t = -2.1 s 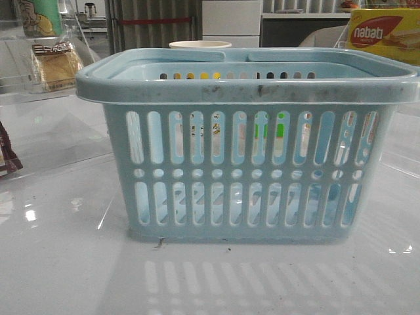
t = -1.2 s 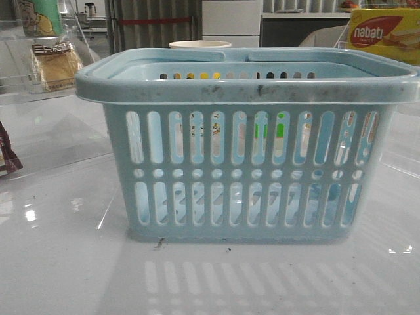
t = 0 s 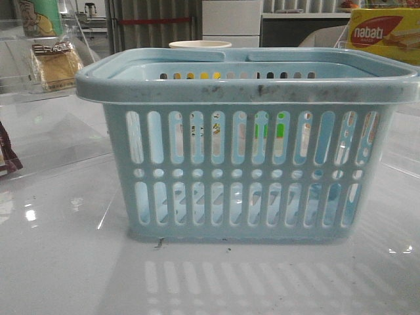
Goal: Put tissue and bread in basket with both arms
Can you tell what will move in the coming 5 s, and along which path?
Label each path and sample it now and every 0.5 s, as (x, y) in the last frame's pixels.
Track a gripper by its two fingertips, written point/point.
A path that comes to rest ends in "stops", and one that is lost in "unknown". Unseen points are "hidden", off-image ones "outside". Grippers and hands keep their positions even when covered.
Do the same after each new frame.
black tissue pack: hidden hidden hidden hidden hidden hidden hidden hidden (264, 52) (279, 110) (299, 188)
right gripper: outside outside outside outside outside outside outside outside (259, 47)/(288, 44) (279, 32)/(315, 28) (306, 10)/(351, 7)

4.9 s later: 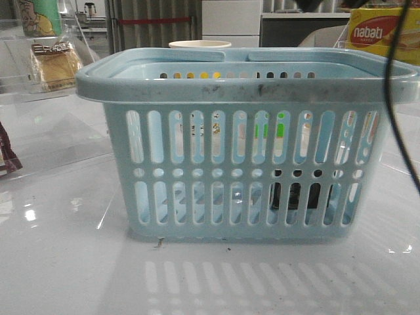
bread in clear wrapper: (56, 66) (56, 66) (56, 66) (56, 66) (56, 66) (56, 66) (56, 62) (55, 55) hidden hidden (218, 47)
left gripper: outside outside outside outside outside (56, 63)/(5, 60) (64, 70)/(24, 68) (48, 60)/(33, 59) outside outside (204, 49)/(194, 48)

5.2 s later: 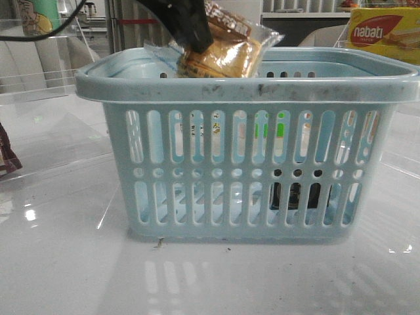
bread in clear wrapper: (218, 47) (199, 171) stops
left gripper: (204, 49)/(194, 48) (219, 74)/(181, 62) outside outside outside outside outside outside outside outside outside

